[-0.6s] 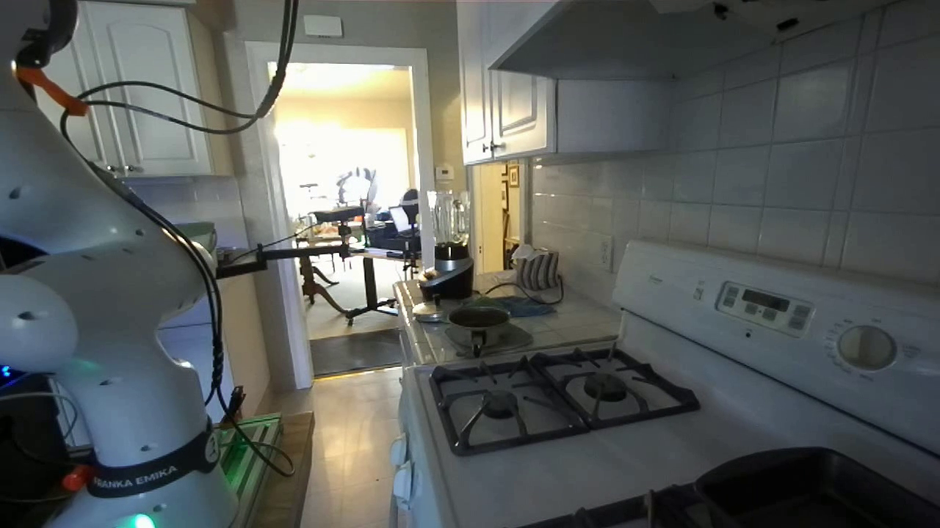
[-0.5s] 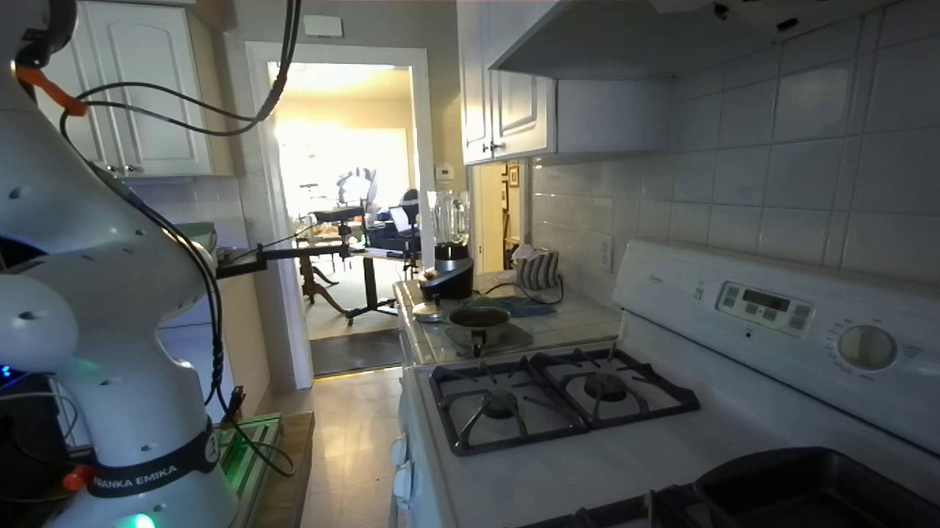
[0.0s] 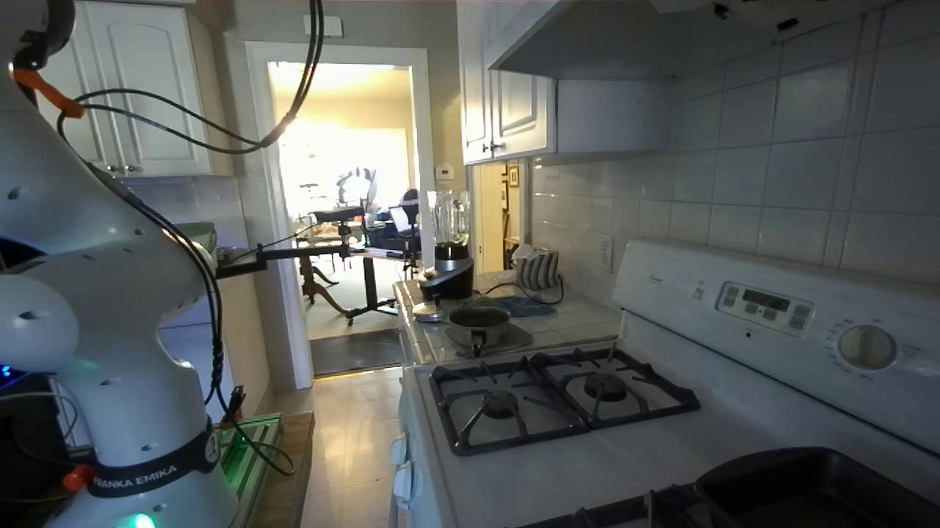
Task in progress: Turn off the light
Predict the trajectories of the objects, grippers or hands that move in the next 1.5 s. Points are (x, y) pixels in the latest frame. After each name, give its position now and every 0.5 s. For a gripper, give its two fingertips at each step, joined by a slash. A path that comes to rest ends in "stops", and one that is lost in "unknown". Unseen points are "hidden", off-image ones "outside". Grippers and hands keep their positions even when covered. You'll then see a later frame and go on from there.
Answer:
gripper: outside outside/(494, 52) (504, 74)/(482, 112) (497, 143)/(474, 154)

